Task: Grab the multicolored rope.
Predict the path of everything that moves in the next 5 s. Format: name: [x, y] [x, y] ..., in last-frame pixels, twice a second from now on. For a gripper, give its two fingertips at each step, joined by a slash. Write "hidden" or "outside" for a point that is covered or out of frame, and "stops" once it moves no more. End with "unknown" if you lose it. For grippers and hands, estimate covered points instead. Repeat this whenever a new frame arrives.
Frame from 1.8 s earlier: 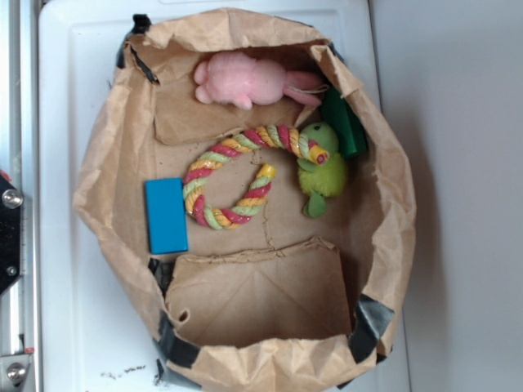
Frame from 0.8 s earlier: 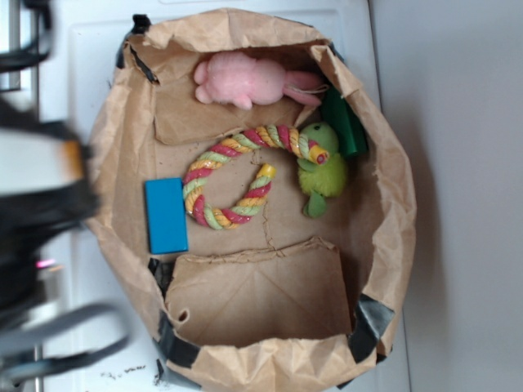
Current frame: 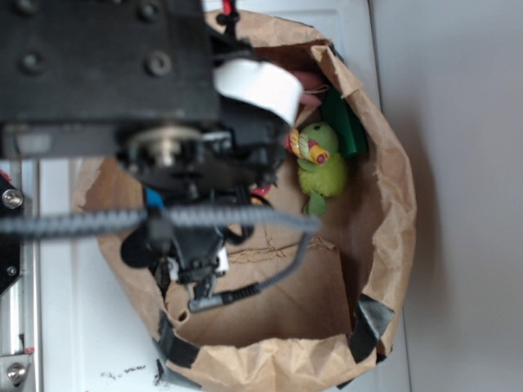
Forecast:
black robot gripper: [204, 220]/[195, 122] [197, 217]/[184, 122] [200, 215]/[184, 121] [202, 214]/[185, 120] [221, 211]/[202, 118] [267, 209]/[245, 122] [290, 204]/[266, 125] [275, 193]/[249, 116] [266, 183]/[237, 108] [266, 173]/[233, 102] [268, 172]/[234, 104]

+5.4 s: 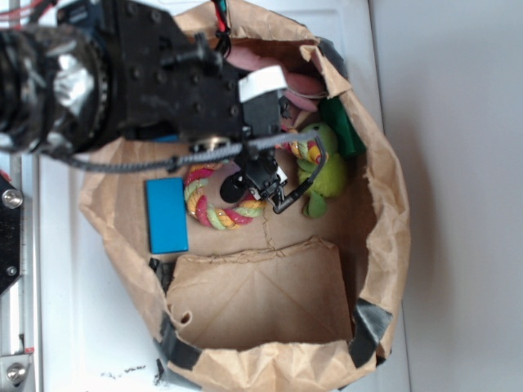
green plush toy: [322, 167] [322, 167] [322, 167] [323, 168] [325, 169] [325, 169] [325, 169] [326, 169] [331, 166] [336, 163] [342, 161]
black robot gripper: [270, 173]/[236, 106] [274, 178]/[242, 114] [273, 180]/[245, 119] [270, 174]/[251, 129] [266, 161]/[261, 144] [267, 160]/[260, 141] [273, 173]/[257, 130] [287, 192]/[260, 125] [294, 187]/[267, 125] [301, 182]/[275, 124] [309, 176]/[283, 124]

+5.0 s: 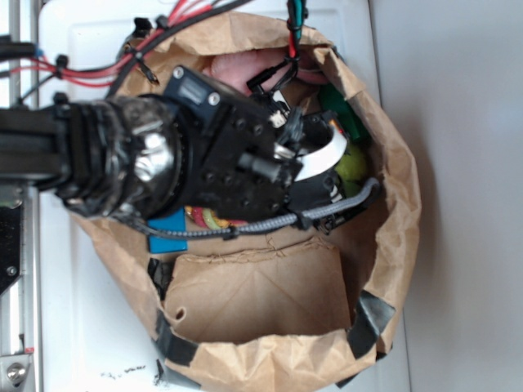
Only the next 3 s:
multicolored twisted rope: [253, 171] [250, 170] [248, 170] [250, 181] [247, 190] [235, 197] [231, 199]
green plush toy: [342, 161] [335, 160] [329, 161] [327, 161] [326, 161] hidden hidden
black robot gripper: [309, 176]/[283, 124] [296, 157]/[288, 139] [291, 158]/[284, 141] [284, 164]/[277, 146] [277, 167]/[271, 149] [270, 169]/[264, 149] [266, 171]/[261, 149]

